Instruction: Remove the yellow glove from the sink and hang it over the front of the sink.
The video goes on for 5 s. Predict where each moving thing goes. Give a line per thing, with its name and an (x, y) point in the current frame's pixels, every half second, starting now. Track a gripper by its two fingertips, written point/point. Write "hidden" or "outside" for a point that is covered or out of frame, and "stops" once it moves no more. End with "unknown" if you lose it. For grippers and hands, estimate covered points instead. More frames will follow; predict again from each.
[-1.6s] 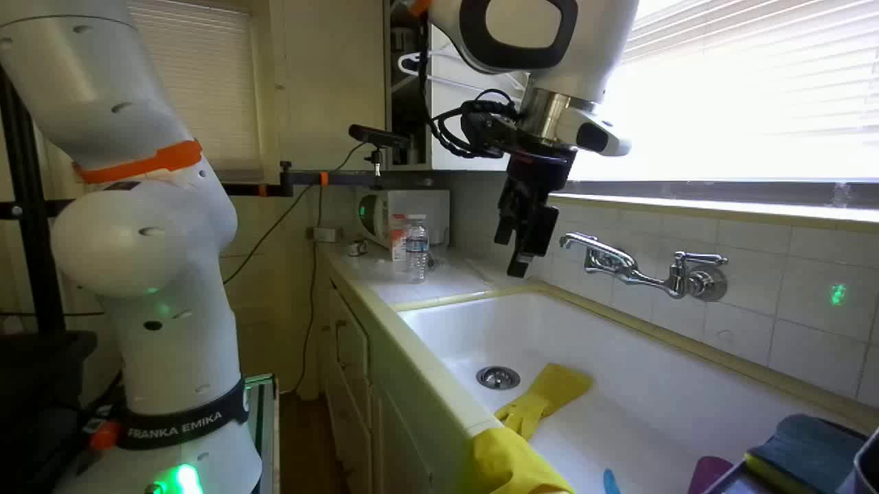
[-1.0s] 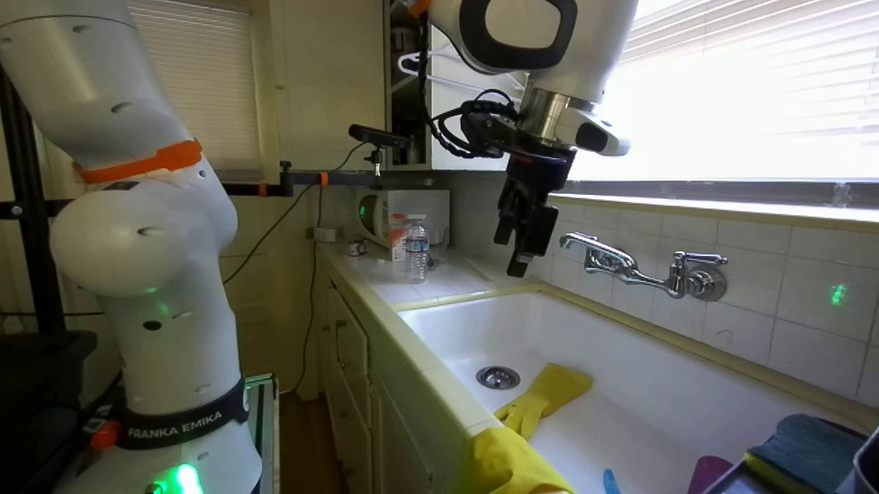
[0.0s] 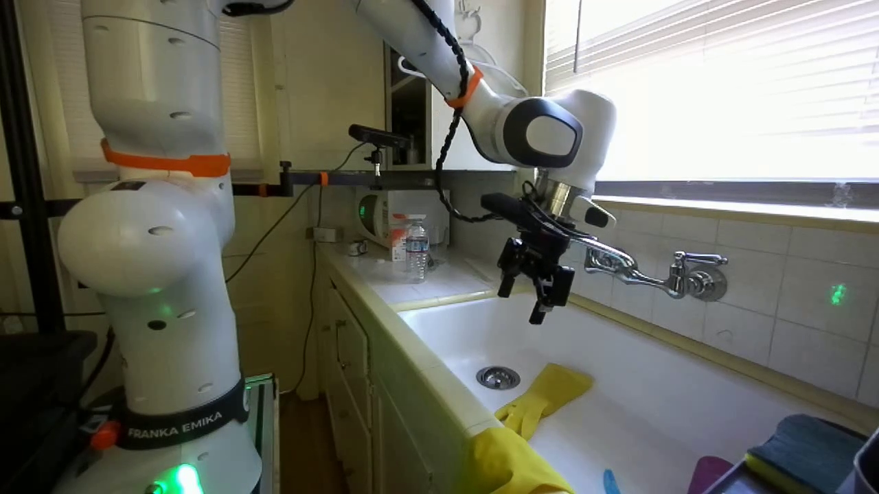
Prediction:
gripper: (534, 323)/(504, 298) (537, 324)/(506, 299) (539, 338)/(506, 313) (552, 351)/(516, 329) (557, 355)/(519, 335) (561, 354)/(524, 335) (569, 358)/(532, 340) (566, 374)/(531, 355) (566, 376)/(531, 357) (571, 376)/(537, 358) (578, 385)/(543, 368)

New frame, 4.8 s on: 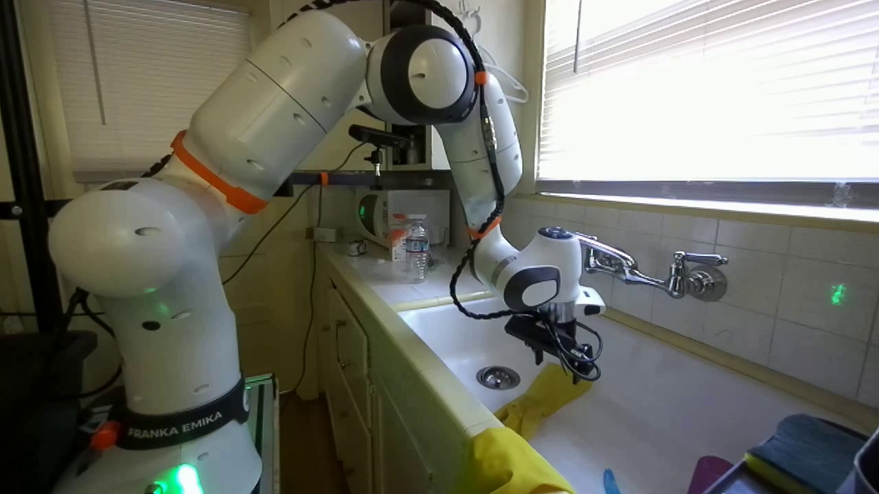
yellow rubber glove: (544, 398) (543, 398) (543, 399) (542, 400) (541, 401) (539, 401) (537, 397) (534, 393) (537, 387) (537, 378) (537, 369)
gripper: (575, 380)/(540, 363) (581, 389)/(546, 372) (580, 393)/(547, 375) (575, 392)/(554, 380) (564, 383)/(562, 382) (562, 379)/(561, 378) (561, 366)/(560, 365) (558, 359)/(557, 359) (559, 347)/(558, 347) (557, 336)/(556, 336) (555, 329)/(554, 328)

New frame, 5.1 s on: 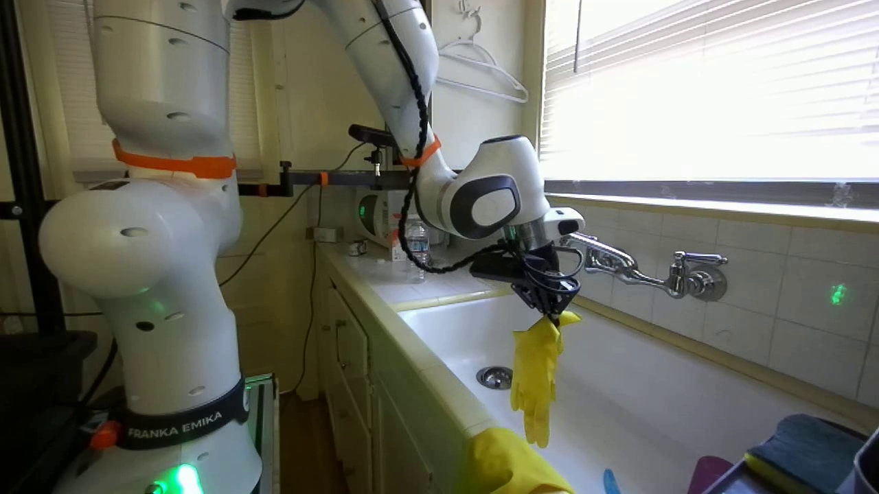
yellow rubber glove: (537, 368) (523, 356) (510, 344) (493, 334) (477, 322) (465, 309) (456, 296) (450, 288) (445, 295) (436, 319) (428, 347)
gripper: (554, 327)/(552, 326) (547, 312)/(546, 311) (528, 302)/(527, 302) (511, 296)/(510, 295) (491, 286)/(490, 286) (479, 274)/(478, 274) (469, 260)/(469, 259) (461, 250)/(461, 250) (461, 253)/(461, 253) (458, 273)/(457, 273) (450, 301)/(449, 301)

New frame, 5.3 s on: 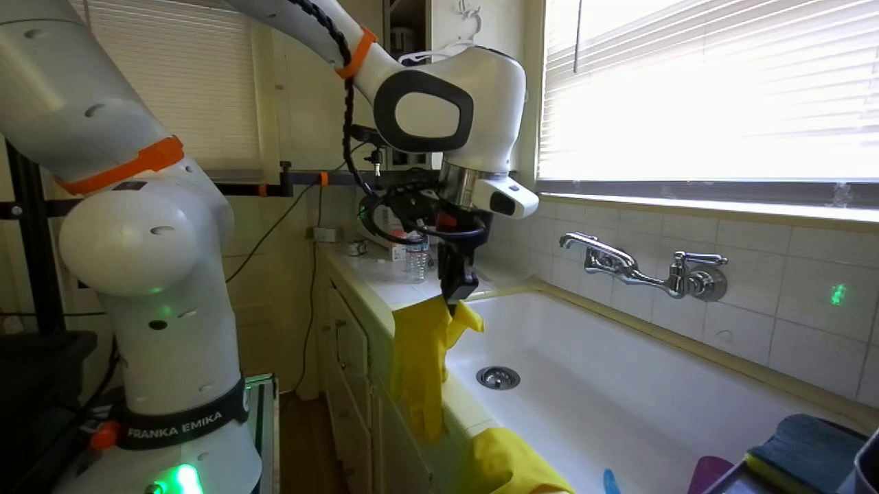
yellow rubber glove: (424, 360) (422, 383) (434, 387) (446, 391) (452, 395) (453, 397) (452, 399) (450, 404) (448, 407) stops
gripper: (446, 315)/(446, 314) (441, 340)/(440, 339) (464, 351)/(464, 350) (499, 366)/(499, 365) (516, 384)/(515, 383) (523, 392)/(522, 391) (516, 394)/(515, 393) (512, 400)/(503, 391) (519, 408)/(493, 381) (526, 401)/(494, 371) (524, 380)/(492, 354)

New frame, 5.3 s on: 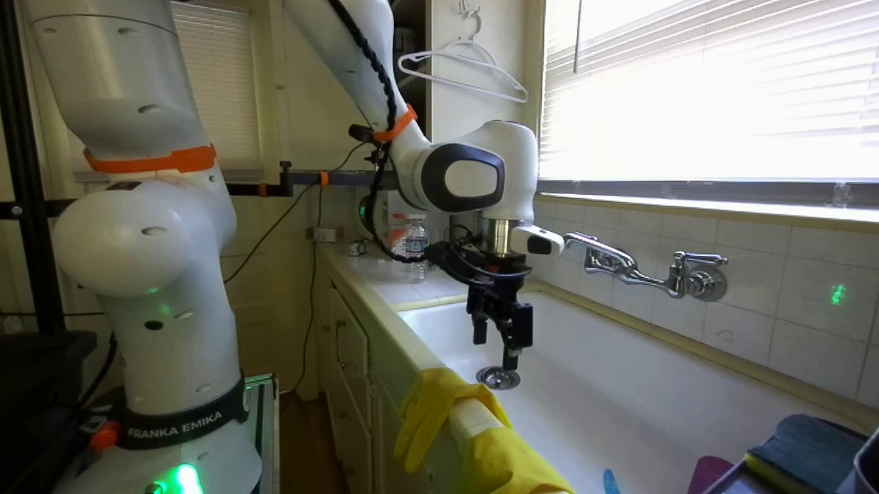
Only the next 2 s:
gripper: (510, 369)/(481, 345) (483, 348)/(461, 327) (472, 325)/(455, 307) (459, 308)/(446, 294) (457, 307)/(445, 293)

